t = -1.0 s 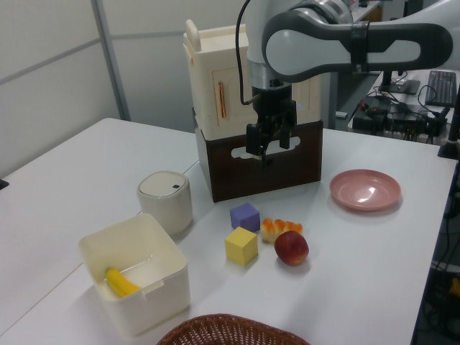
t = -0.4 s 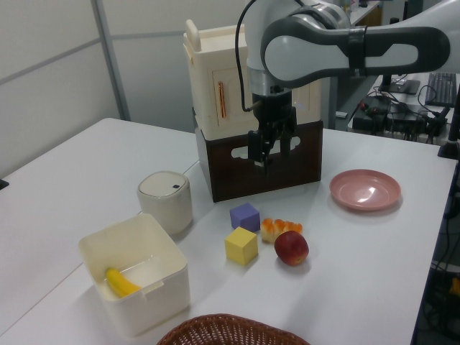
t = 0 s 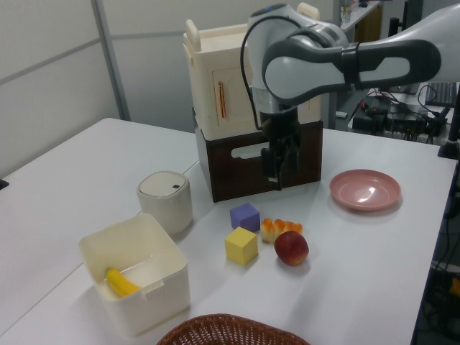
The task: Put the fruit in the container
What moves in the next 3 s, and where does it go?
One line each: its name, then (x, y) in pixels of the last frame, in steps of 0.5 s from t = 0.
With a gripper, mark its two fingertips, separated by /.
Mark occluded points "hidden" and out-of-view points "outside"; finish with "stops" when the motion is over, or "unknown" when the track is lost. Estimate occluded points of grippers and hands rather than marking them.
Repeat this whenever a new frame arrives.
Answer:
red apple: (291, 248) (291, 248) (292, 247) (285, 242) (238, 217) (166, 224) (157, 261)
gripper: (293, 168)/(277, 188) (300, 187)/(287, 207) (299, 227)/(287, 248) (298, 233)/(287, 251) (252, 195)/(238, 214) (169, 207)/(152, 228) (154, 215)/(134, 240)

